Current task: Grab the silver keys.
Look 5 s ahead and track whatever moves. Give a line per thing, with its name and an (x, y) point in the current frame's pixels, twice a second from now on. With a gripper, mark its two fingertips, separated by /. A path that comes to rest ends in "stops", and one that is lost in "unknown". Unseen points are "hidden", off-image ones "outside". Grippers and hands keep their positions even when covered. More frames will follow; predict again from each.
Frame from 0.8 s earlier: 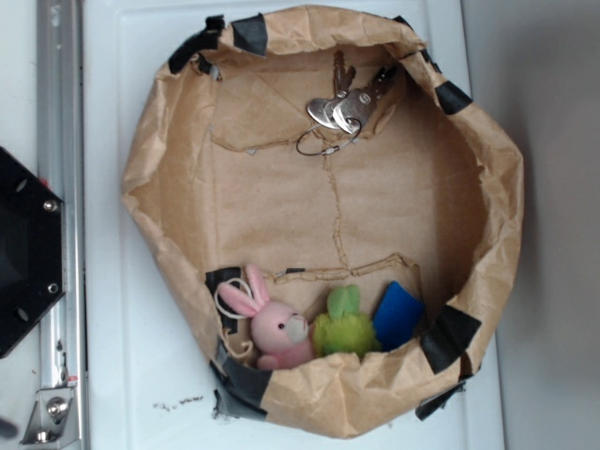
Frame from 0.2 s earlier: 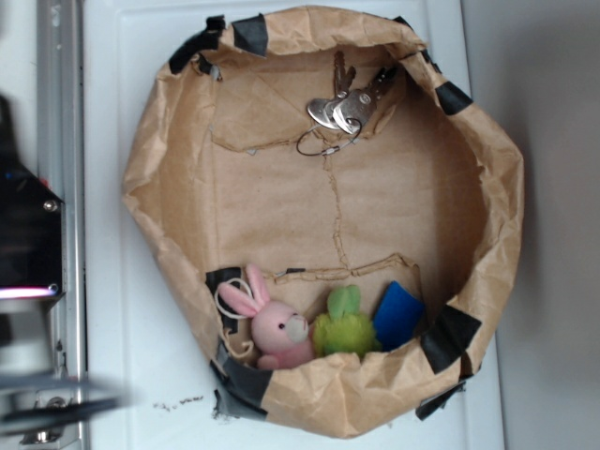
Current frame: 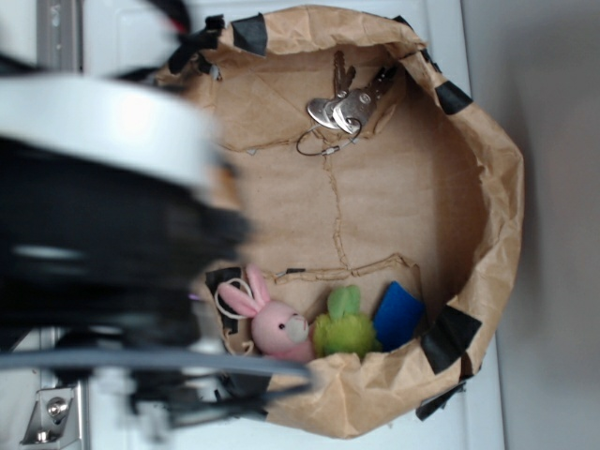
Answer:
robot's right gripper: (165, 197)/(190, 328) (291, 140)/(320, 244) (297, 141)/(323, 230) (326, 156)/(354, 237) (326, 155)/(354, 237) (321, 133)/(352, 211) (307, 123)/(337, 203) (322, 117)/(350, 195) (328, 134)/(349, 203) (330, 151)/(340, 184) (322, 159)/(329, 179)

